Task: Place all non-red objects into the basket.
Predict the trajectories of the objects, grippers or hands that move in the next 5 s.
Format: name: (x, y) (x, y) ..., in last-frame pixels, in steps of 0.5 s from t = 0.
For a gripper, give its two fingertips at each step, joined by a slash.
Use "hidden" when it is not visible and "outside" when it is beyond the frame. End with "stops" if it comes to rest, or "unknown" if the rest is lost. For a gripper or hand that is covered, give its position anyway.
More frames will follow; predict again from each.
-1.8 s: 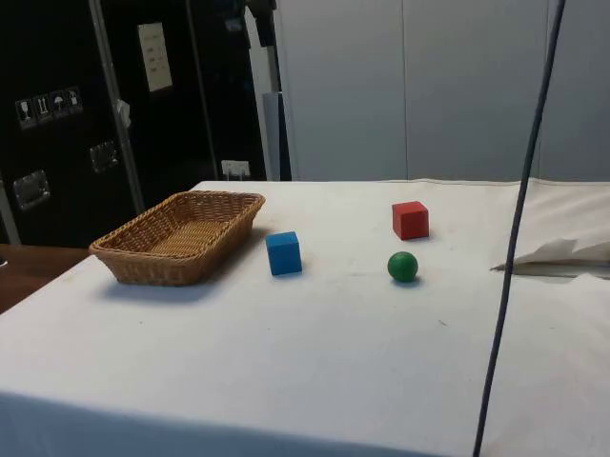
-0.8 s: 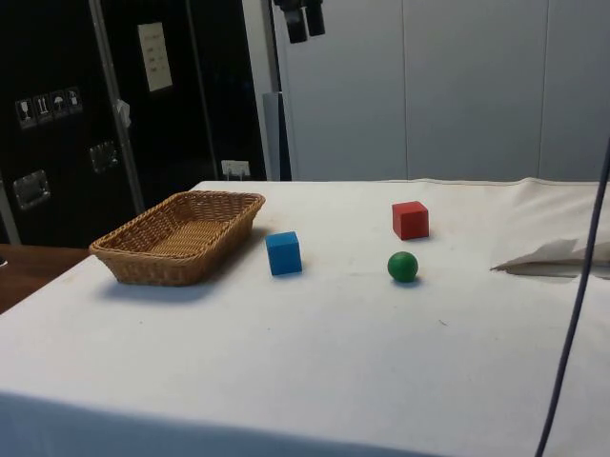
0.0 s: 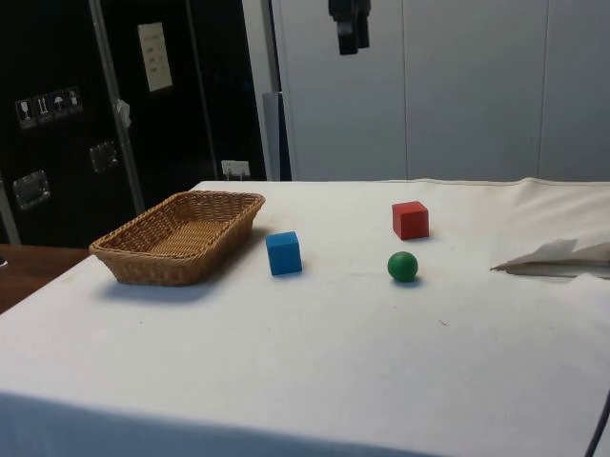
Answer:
green ball: (403, 267) (403, 267) (403, 267) (403, 267) (403, 267) (403, 267) (403, 267) (403, 267) (404, 261) (404, 256) (399, 240)
robot gripper: (349, 51)/(361, 45) (382, 74)/(390, 66) (402, 110)/(407, 96) (402, 150)/(406, 132) (402, 189)/(406, 167) (402, 228)/(405, 203) (403, 250)/(406, 223) (403, 272)/(406, 243) (404, 271)/(406, 246) (404, 269)/(405, 249) (399, 256)/(400, 238)

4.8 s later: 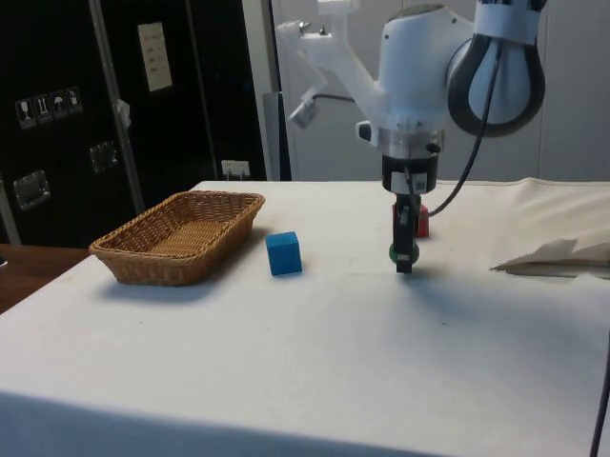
green ball: (404, 252) (391, 221) (378, 189) (350, 168) (318, 149) (286, 146) (254, 143) (231, 153) (214, 168) (210, 190) (209, 212)
robot gripper: (404, 268)/(405, 250) (391, 236)/(393, 219) (377, 204)/(381, 188) (348, 182)/(354, 168) (315, 164)/(323, 151) (282, 160)/(292, 149) (249, 157)/(261, 148) (224, 167)/(237, 157) (207, 182)/(220, 171) (203, 203)/(215, 193) (202, 225)/(215, 214)

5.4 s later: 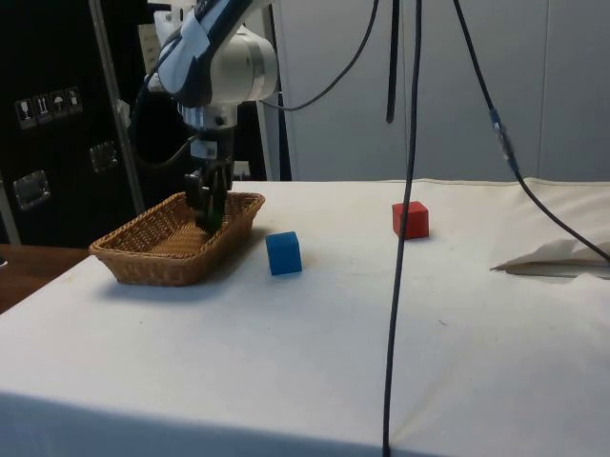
green ball: (209, 221) (203, 228) (209, 228) (215, 228) stops
robot gripper: (202, 226)/(216, 214) (198, 221)/(223, 206) (187, 198)/(212, 184) (181, 173)/(205, 161) (177, 153)/(201, 143) (182, 153)/(203, 141) (187, 152)/(205, 140) (213, 172)/(224, 156) (240, 194)/(246, 174) (261, 214)/(263, 191) (266, 230)/(267, 206)

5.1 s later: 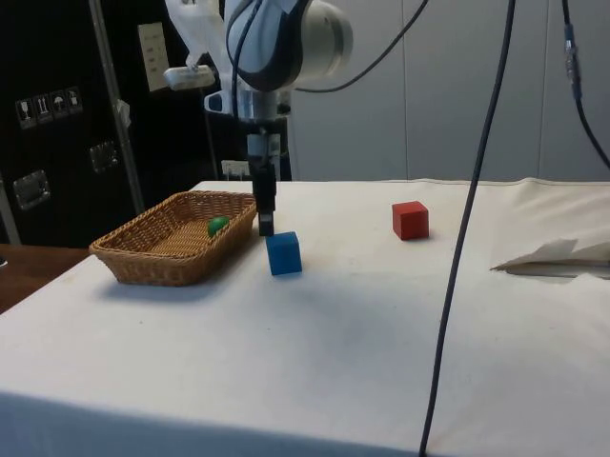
blue cube: (284, 253) (284, 253) (284, 253) (284, 254) (284, 252) (279, 227) (268, 197) (248, 175) (230, 176) (211, 186) (195, 202)
robot gripper: (267, 233)/(268, 208) (273, 246)/(273, 220) (279, 259)/(278, 232) (283, 267)/(281, 240) (283, 264)/(281, 240) (278, 239)/(277, 217) (266, 209)/(268, 189) (245, 187)/(251, 170) (225, 187)/(233, 171) (204, 197)/(216, 181) (186, 214)/(201, 196)

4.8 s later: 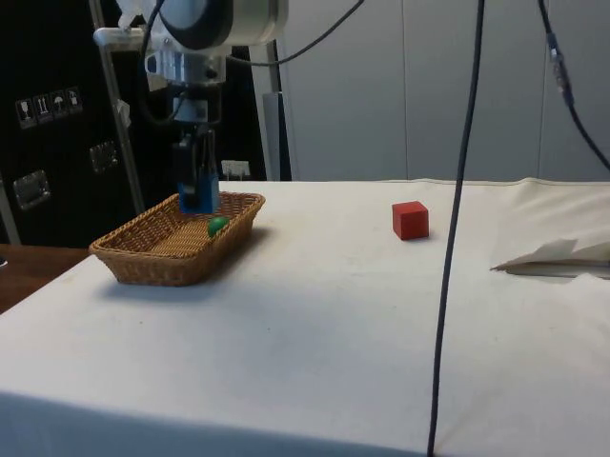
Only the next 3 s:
blue cube: (199, 194) (188, 214) (185, 229) (183, 237) stops
robot gripper: (192, 206)/(205, 189) (179, 226)/(196, 208) (173, 242)/(194, 223) (171, 249)/(193, 230) (167, 247)/(192, 226) (164, 235)/(192, 214) (166, 200)/(194, 183)

